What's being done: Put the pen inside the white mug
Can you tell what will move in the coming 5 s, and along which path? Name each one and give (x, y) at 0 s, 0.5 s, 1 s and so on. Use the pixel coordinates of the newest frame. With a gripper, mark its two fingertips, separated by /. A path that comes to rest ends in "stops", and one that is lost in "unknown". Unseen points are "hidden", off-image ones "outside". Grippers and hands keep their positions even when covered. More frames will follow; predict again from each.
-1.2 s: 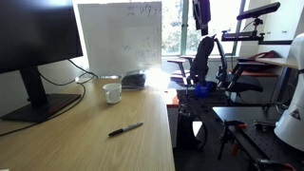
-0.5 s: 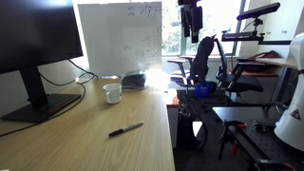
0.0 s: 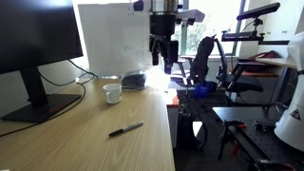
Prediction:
black and grey marker pen: (126, 129) (126, 129) (126, 129) (126, 129) (126, 129) (125, 128) (116, 111) (111, 93) (112, 79) stops
gripper: (155, 65)/(167, 74) (136, 89)/(149, 100) (132, 91)/(143, 102) (131, 107)/(141, 118) (123, 125)/(129, 133) (119, 129)/(120, 131) (107, 114)/(108, 116) (105, 88)/(105, 90) (109, 75)/(107, 77) (112, 69)/(109, 70) (111, 73)/(108, 75)

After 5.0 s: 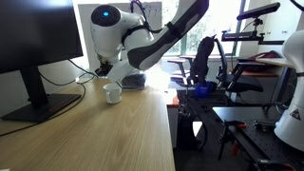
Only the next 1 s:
black and grey marker pen: (110, 78) (107, 73) (105, 83)
gripper: (111, 73)/(108, 75) (106, 69)/(104, 70) (108, 79)/(103, 81)

